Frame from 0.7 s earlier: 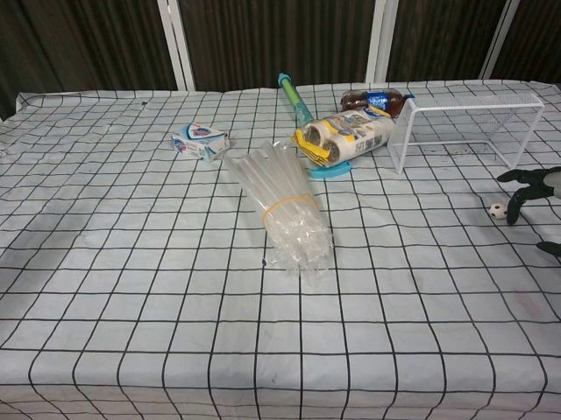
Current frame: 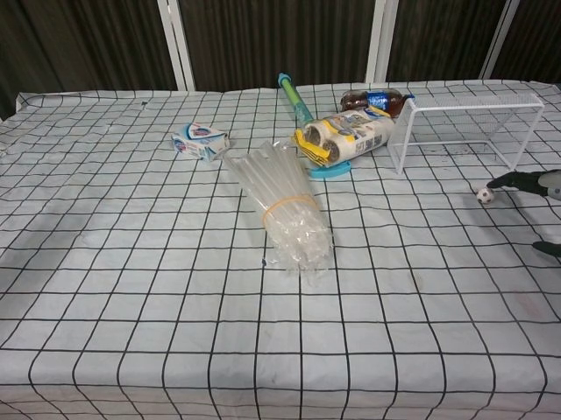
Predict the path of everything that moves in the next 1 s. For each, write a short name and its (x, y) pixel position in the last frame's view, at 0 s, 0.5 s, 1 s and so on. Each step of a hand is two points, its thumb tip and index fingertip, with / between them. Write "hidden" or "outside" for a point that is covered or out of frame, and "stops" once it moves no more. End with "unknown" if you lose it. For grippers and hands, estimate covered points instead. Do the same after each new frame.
small black and white soccer ball: (485, 196) (461, 170) (458, 168)
five-fingered robot hand: (533, 245)/(487, 186) (547, 174)/(516, 107) outside

